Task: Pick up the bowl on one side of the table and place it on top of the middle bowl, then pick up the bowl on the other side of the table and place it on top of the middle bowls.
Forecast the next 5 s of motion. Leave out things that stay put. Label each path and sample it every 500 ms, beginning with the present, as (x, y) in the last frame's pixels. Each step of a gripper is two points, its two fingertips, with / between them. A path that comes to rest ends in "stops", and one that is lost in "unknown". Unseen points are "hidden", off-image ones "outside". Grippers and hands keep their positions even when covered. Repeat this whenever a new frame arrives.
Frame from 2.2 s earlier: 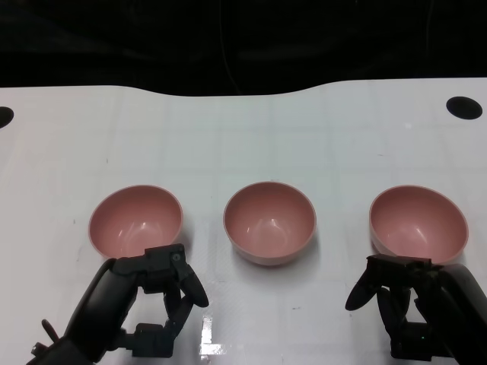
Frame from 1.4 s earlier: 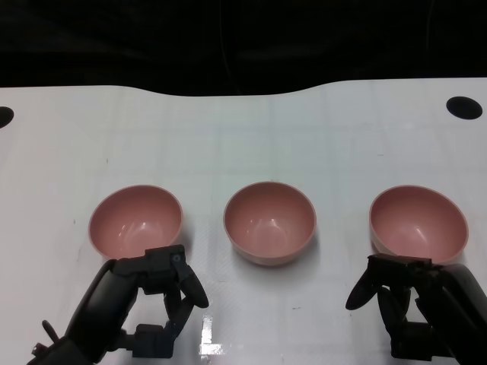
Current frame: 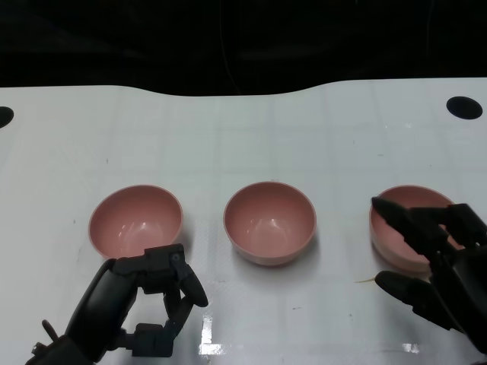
pink bowl: (419, 229) (419, 229) (423, 229) (418, 216) (389, 182) (350, 180) (304, 198) (267, 212) stops
left gripper: (190, 297)/(205, 306) (190, 297)/(205, 306) (191, 295)/(206, 304) (192, 294)/(207, 303) (193, 295)/(209, 304) (195, 296)/(211, 305) (198, 297)/(213, 306) (199, 297)/(214, 306) (196, 296)/(212, 304) (194, 294)/(209, 302) (193, 290)/(208, 296)
right gripper: (375, 278)/(372, 199) (389, 285)/(388, 205) (398, 283)/(394, 227) (391, 265)/(388, 230) (363, 232)/(362, 200) (330, 229)/(328, 199) (294, 247)/(287, 218) (267, 261)/(255, 231) (277, 261)/(262, 216) (286, 260)/(268, 201) (305, 270)/(284, 212)

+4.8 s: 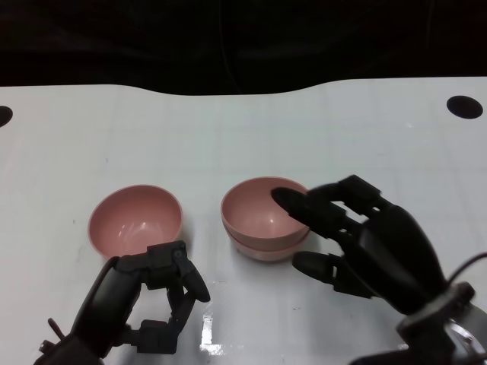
left gripper: (193, 294)/(208, 301) (193, 286)/(208, 289) (205, 281)/(216, 255) (210, 281)/(215, 210) (195, 274)/(200, 184) (174, 266)/(182, 165) (154, 263)/(171, 170) (145, 263)/(160, 172) (143, 276)/(161, 196) (143, 277)/(166, 225) (151, 260)/(164, 231)
right gripper: (292, 260)/(272, 192) (323, 285)/(301, 240) (358, 282)/(329, 271) (384, 283)/(351, 293) (392, 282)/(356, 299) (396, 279)/(359, 301) (394, 278)/(356, 301) stops

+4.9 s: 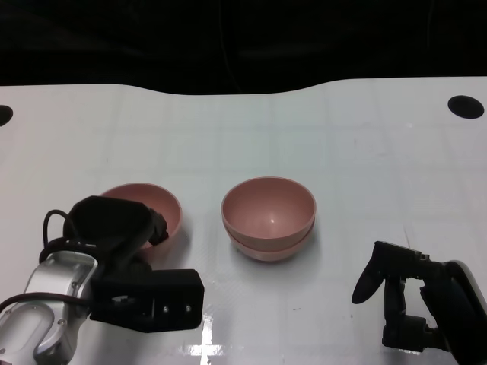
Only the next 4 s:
pink bowl: (135, 224) (145, 187) (181, 153) (238, 148) (257, 177) (268, 207) stops
left gripper: (148, 266)/(162, 238) (165, 234)/(173, 205) (196, 206)/(201, 181) (243, 202)/(251, 175) (252, 225)/(265, 199) (249, 242)/(281, 216) (255, 243)/(301, 170) (236, 258)/(264, 172) (221, 289)/(221, 252)

